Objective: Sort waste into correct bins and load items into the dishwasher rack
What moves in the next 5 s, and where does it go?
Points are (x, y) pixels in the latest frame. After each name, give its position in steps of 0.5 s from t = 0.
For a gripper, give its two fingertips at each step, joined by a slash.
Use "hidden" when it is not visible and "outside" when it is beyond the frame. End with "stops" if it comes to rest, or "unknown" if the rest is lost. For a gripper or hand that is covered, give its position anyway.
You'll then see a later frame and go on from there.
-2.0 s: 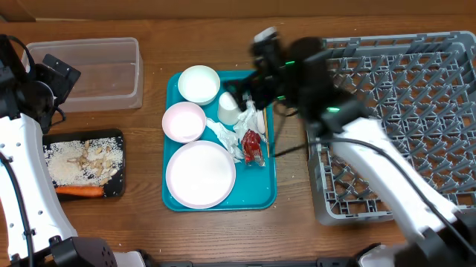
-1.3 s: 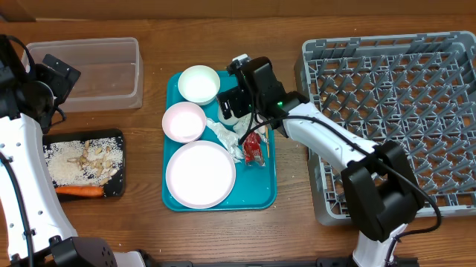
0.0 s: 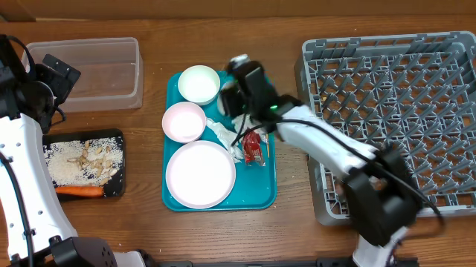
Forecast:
white paper cup: (228, 100) (361, 45) (377, 67) (393, 89) (396, 93) stops
robot's right gripper: (225, 90)/(246, 84) (362, 39)/(387, 44) (402, 57)/(435, 71) (361, 52)/(396, 62) (251, 108)/(284, 103) (236, 120)/(271, 116) (223, 135)/(248, 130) (226, 181)/(249, 182) (228, 183)/(245, 187) (230, 183)/(240, 186) (238, 186)/(238, 186)

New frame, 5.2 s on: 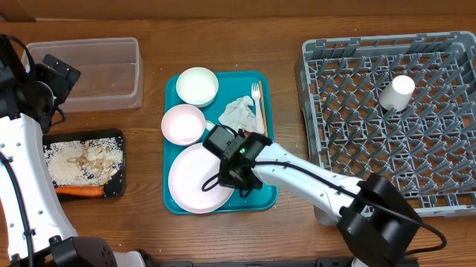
pink plate: (203, 178) (215, 160) hidden (471, 53) (457, 58) (449, 67) (436, 84) (433, 84) (430, 84) stops
robot's left gripper: (49, 111)/(70, 74) (49, 111)/(70, 74) (49, 111)/(70, 74) (49, 111)/(70, 74) (49, 111)/(70, 74) (49, 111)/(70, 74) (49, 111)/(70, 74) (49, 111)/(70, 74) (49, 111)/(70, 74) (49, 111)/(70, 74) (71, 122)/(89, 84)
robot's right gripper: (236, 182)/(237, 182) (288, 135)/(288, 135) (472, 74)/(472, 74) outside outside outside (458, 50)/outside (420, 11)/(469, 19) (334, 33)/(374, 35) (423, 35)/(461, 58) (429, 36)/(468, 60)

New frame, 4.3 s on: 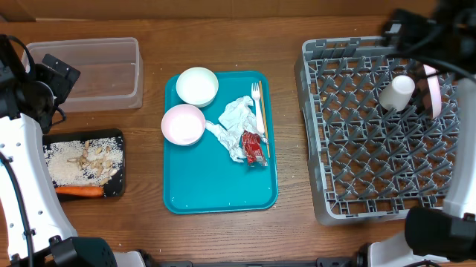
red wrapper: (254, 148) (254, 148) (254, 148) (254, 148) (254, 148) (254, 148) (254, 148) (252, 153) (241, 135) (195, 91) (122, 69)
robot's left gripper: (49, 111)/(70, 74) (49, 111)/(70, 74) (138, 122)/(167, 95) (221, 121)/(262, 118) (234, 149)/(268, 139) (239, 159)/(272, 147) (243, 163)/(264, 155) (249, 166)/(249, 166) (254, 139)/(255, 139) (198, 98)/(198, 98) (107, 70)/(107, 69)
robot's right gripper: (387, 32)/(427, 49) (429, 36)/(468, 60) stops

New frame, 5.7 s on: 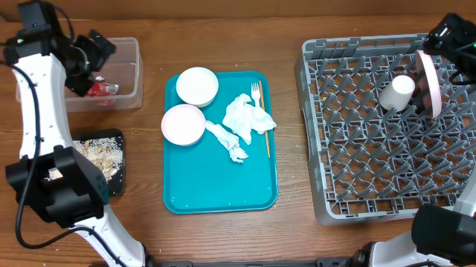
crumpled white napkin: (240, 126) (240, 126) (241, 127) (243, 128) (245, 128) (245, 132) (237, 104) (169, 57) (83, 55) (94, 77) (96, 76)
robot's left gripper: (98, 81)/(119, 51) (198, 115)/(235, 104) (221, 141)/(253, 128) (224, 140)/(253, 125) (227, 138)/(250, 126) (235, 137)/(236, 137) (238, 111)/(238, 111) (162, 61)/(162, 61) (67, 54)/(68, 51) (65, 80)/(81, 46) (87, 77)/(111, 44)

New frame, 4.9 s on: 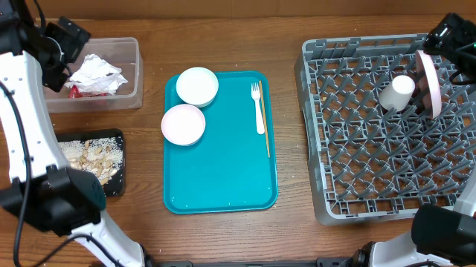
pink bowl: (183, 125) (183, 125) (183, 125) (183, 125) (183, 125) (183, 125) (188, 126) (210, 132) (225, 135) (226, 136) (224, 139)
robot's left gripper: (71, 75)/(92, 40) (133, 93)/(168, 70) (59, 127)/(79, 89) stops
robot's right gripper: (429, 36)/(468, 60) (429, 36)/(468, 60) (429, 36)/(468, 60) (391, 28)/(418, 51) (206, 86)/(239, 80) (184, 120)/(218, 116) (206, 130)/(223, 130) (241, 139)/(254, 138) (222, 126)/(240, 123) (200, 152)/(217, 146) (201, 156)/(208, 152)

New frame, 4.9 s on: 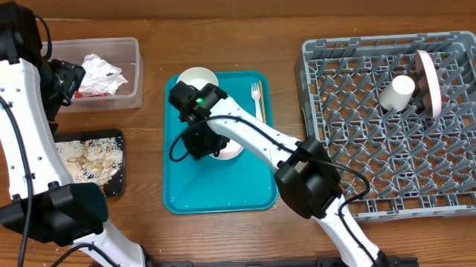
pink bowl: (224, 139) (224, 139) (222, 140) (238, 141) (268, 116) (324, 96) (350, 93) (347, 98) (359, 99) (358, 98) (353, 95)
robot's right gripper: (198, 157)/(209, 152) (201, 157)/(212, 152) (202, 161)/(213, 155) (217, 150)/(217, 150) (249, 107)/(249, 107) (337, 69)/(337, 69) (345, 89)/(345, 89) (346, 93)/(346, 93) (363, 92)/(363, 92) (349, 94)/(349, 94) (357, 92)/(357, 94)

